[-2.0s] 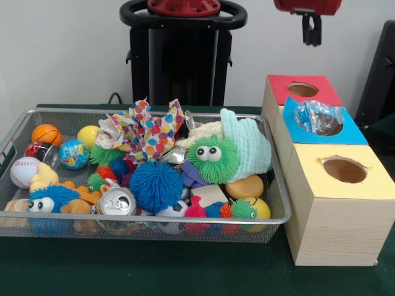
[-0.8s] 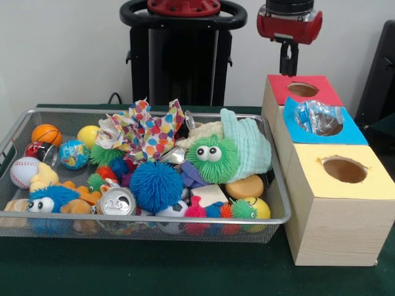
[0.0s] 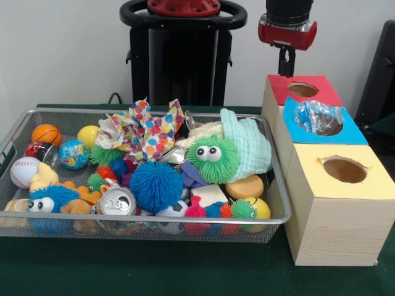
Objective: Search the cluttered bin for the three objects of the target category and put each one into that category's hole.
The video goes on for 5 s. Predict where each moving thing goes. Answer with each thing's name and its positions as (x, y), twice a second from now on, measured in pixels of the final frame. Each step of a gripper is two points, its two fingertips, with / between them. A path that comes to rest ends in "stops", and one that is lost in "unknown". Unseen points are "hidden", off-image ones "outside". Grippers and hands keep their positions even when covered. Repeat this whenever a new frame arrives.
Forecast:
gripper: (282, 75)/(282, 75) (296, 75)/(296, 75) (310, 83)/(310, 83) (319, 97)/(319, 97) (320, 101)/(320, 101) stops

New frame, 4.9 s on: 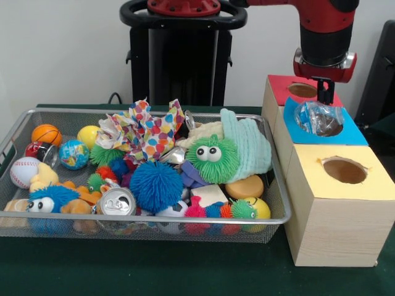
gripper: (320, 103)/(320, 103) (320, 103)/(320, 103) (320, 102)/(320, 102) (320, 102)/(320, 102) (311, 103)/(311, 103) (280, 92)/(280, 92) (272, 89)/(272, 89) (282, 87)/(282, 87) (290, 90)/(290, 90) (292, 111)/(292, 111) (295, 118)/(295, 118)

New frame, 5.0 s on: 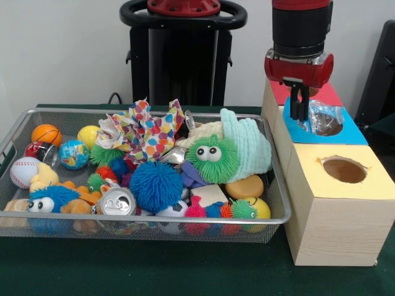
gripper: (295, 118)/(295, 118) (298, 110)/(298, 110) (295, 113)/(295, 113) (295, 115)/(295, 115) (296, 115)/(296, 115) (300, 113)/(300, 113) (295, 115)/(295, 115) (296, 116)/(296, 116) (304, 103)/(304, 103) (332, 75)/(332, 75) (331, 82)/(331, 82)

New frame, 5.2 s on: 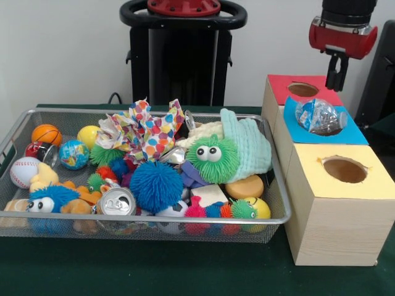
crushed clear plastic bottle: (320, 116) (320, 117) (320, 118) (321, 118) (321, 119) (320, 120) (319, 126) (317, 133) hidden hidden hidden
gripper: (327, 89)/(327, 89) (314, 107)/(314, 107) (311, 113)/(311, 113) (314, 112)/(314, 112) (313, 115)/(313, 115) (312, 118)/(312, 118) (310, 132)/(310, 132) (304, 148)/(304, 148) (301, 156)/(301, 156) (300, 154)/(300, 154) (301, 123)/(301, 123)

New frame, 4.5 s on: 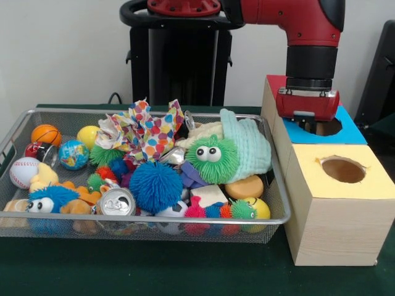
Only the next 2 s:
gripper: (300, 154)/(300, 154) (301, 123)/(301, 123) (286, 85)/(286, 85) (270, 47)/(270, 47) (251, 17)/(227, 12)

